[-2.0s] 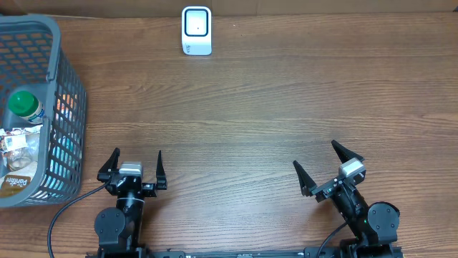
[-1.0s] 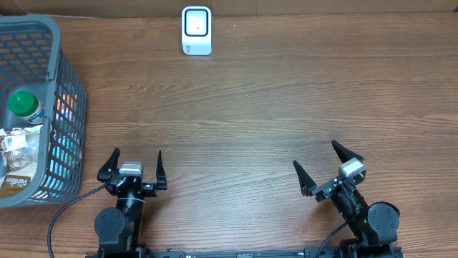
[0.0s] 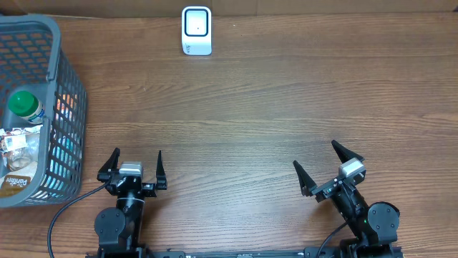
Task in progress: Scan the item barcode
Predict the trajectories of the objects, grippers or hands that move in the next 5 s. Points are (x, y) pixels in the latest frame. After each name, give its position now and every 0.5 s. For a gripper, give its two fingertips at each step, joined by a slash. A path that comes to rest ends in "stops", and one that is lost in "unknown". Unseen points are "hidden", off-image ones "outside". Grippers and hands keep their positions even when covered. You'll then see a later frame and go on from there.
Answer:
left gripper: (117, 148)/(160, 150) (119, 147)/(162, 150) (120, 146)/(163, 150) (116, 137)/(165, 141) (114, 108)/(168, 114) (126, 69)/(172, 82) (97, 38)/(139, 41) (23, 9)/(52, 37) (11, 25)/(38, 53) (14, 43)/(40, 64) (17, 42)/(41, 62)

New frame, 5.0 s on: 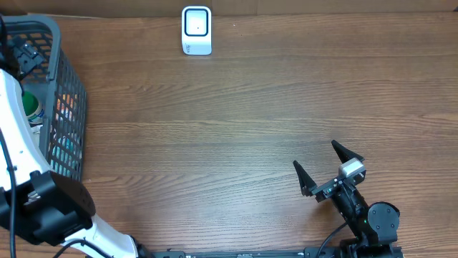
green-lidded jar: (26, 107) (26, 107) (26, 107) (26, 107) (26, 107) hidden (77, 49) (178, 90) (221, 107) (224, 108) (228, 108)
left gripper: (17, 42)/(41, 62) (27, 62)/(47, 77) (23, 75)/(44, 90) (19, 87)/(40, 102) (19, 99)/(41, 112) (0, 57)/(6, 72) (64, 37)/(89, 60) (167, 83)/(191, 94) (210, 103)/(234, 109) (213, 104)/(238, 111) (214, 105)/(245, 112)

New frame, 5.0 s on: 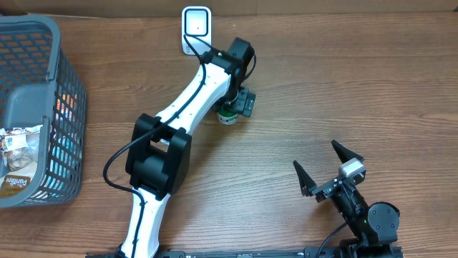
left gripper: (214, 105)/(245, 112) (155, 66)/(185, 75) (26, 65)/(39, 79) (10, 89)/(32, 105) (30, 114)/(50, 131) (39, 125)/(58, 142) (39, 126)/(58, 142) (33, 114)/(52, 130) (41, 118)/(60, 133) (53, 128)/(67, 139) (56, 130)/(67, 140)

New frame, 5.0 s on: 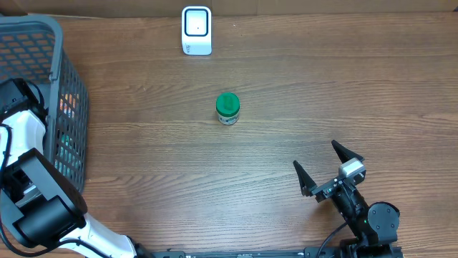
small teal tissue pack: (64, 139) (59, 135) (30, 68) (117, 91) (198, 125) (202, 126) stops
left gripper: (56, 130)/(67, 140) (50, 125)/(63, 136) (19, 60)/(34, 79) (106, 85)/(122, 97) (190, 122)/(205, 122) (156, 85)/(179, 87) (94, 65)/(119, 73) (28, 89)/(49, 105) (27, 126)/(46, 139) (29, 134)/(45, 144) (25, 132)/(38, 141)

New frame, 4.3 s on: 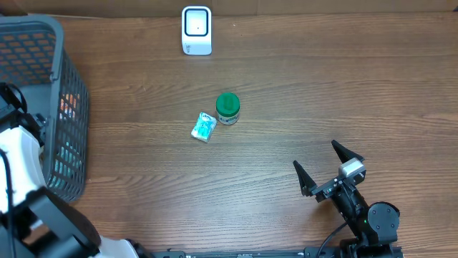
small teal tissue pack: (204, 127) (204, 127) (204, 127) (204, 127) (204, 127) (204, 127) (204, 127) (210, 128) (215, 130) stops
beige and brown snack pouch: (22, 161) (21, 156) (19, 152) (18, 148) (21, 107) (76, 87) (157, 125) (176, 125) (192, 126) stops
left gripper: (30, 135)/(47, 145) (26, 133)/(41, 142) (22, 131)/(34, 139) (19, 129)/(27, 136) (22, 104)/(31, 113) (74, 102)/(86, 112) (153, 112)/(162, 113) (177, 115)/(186, 117) (194, 116)/(207, 119) (182, 101)/(212, 106) (144, 65)/(174, 69)

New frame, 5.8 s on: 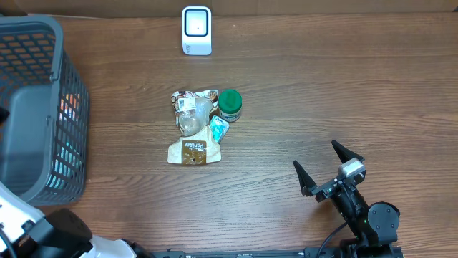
light teal soft packet: (60, 168) (60, 169) (59, 170) (59, 171) (59, 173) (42, 166) (33, 143) (34, 132) stops
left gripper: (0, 100)/(6, 116) (12, 118)/(23, 134) (25, 135)/(39, 152) (36, 151)/(53, 166) (44, 159)/(54, 168) (32, 151)/(39, 157) (13, 123)/(25, 133) (12, 109)/(30, 124) (23, 110)/(42, 127) (29, 115)/(45, 129) (34, 119)/(47, 130)

